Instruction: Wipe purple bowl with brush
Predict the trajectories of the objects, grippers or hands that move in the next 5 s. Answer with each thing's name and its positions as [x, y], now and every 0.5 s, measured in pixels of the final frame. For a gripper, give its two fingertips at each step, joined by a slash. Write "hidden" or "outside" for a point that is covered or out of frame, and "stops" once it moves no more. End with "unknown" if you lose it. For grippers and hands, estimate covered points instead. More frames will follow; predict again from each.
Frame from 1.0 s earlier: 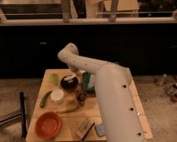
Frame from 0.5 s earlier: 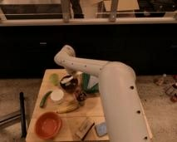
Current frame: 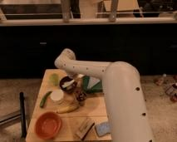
white brush: [73, 81] [78, 79] [77, 77] [73, 76] [71, 78] [72, 80] [76, 80] [76, 77] [72, 77] [70, 79] [73, 82]
robot's right gripper: [75, 80]/[74, 79] [79, 78]/[79, 77] [78, 75]/[78, 74] [74, 74]/[73, 73] [72, 76]/[71, 75] [74, 79]/[73, 78] [79, 79]/[78, 78] [78, 76]/[77, 75] [74, 76]/[73, 75] [72, 78]/[71, 77] [75, 81]/[75, 80]

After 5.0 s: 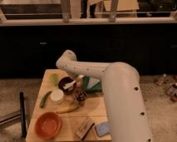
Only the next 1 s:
white brush: [73, 82] [75, 80] [76, 78]
robot's right gripper: [75, 81]/[75, 80] [78, 79]/[77, 78] [78, 77]/[77, 76]

